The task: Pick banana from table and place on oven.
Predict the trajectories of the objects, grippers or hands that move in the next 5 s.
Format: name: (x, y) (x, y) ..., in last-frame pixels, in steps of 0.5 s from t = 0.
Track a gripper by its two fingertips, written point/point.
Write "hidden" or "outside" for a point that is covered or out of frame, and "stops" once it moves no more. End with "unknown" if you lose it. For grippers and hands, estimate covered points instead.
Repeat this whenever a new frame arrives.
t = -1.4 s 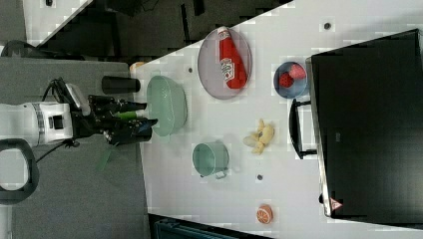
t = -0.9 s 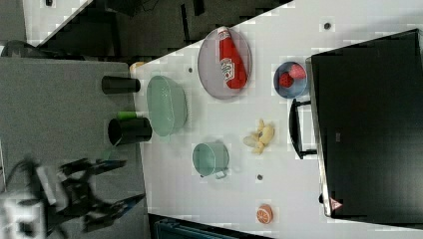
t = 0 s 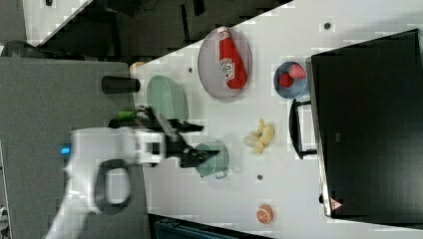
yellow plush banana: (260, 137) (260, 137) (260, 137) (259, 137) (258, 137) (218, 137) (202, 128) (205, 116) (276, 122) (346, 129) (354, 128)
robot gripper: (204, 128)/(220, 152) (219, 130)/(235, 152) (235, 132)/(250, 151) (243, 136)/(255, 149) (247, 139)/(254, 146) (207, 138)/(215, 145) (187, 129)/(197, 138) (184, 119)/(198, 131) (252, 123)/(272, 140) (320, 128)/(345, 149) (269, 127)/(292, 151)

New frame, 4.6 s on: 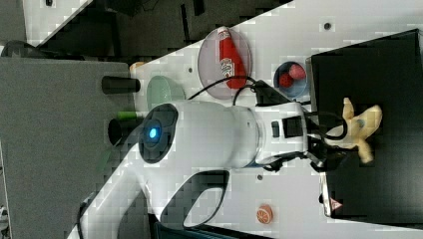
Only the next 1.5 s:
robot gripper: (328, 128)/(354, 151) (261, 127)/(284, 151) (195, 125)/(213, 151) (128, 124)/(142, 151)

